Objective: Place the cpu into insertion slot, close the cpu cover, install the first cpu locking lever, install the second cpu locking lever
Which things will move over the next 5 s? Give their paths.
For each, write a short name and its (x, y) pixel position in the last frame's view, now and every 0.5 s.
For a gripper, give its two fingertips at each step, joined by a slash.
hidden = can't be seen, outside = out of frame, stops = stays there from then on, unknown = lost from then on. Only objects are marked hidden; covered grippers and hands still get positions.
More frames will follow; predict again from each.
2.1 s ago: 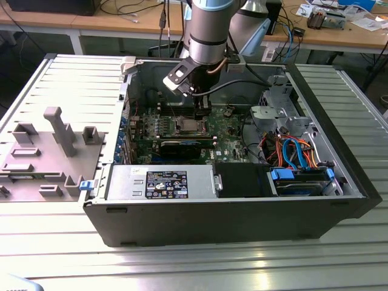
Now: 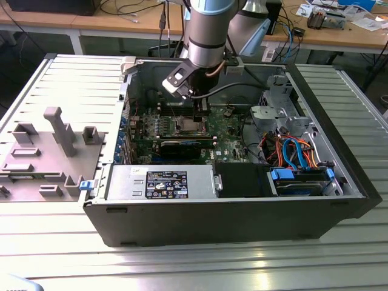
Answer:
metal CPU locking lever: (198, 124) (198, 124) (198, 124) (197, 125) (197, 125) (194, 126) (191, 128) stops
gripper: (197, 121)/(197, 121) (197, 121)/(197, 121) (197, 122)/(197, 122) (197, 122)/(197, 122) (196, 123)/(196, 123) (190, 123)/(190, 123) (184, 124)/(184, 124) (183, 125)/(183, 125) (183, 126)/(183, 125) (187, 126)/(187, 126) (191, 126)/(191, 126)

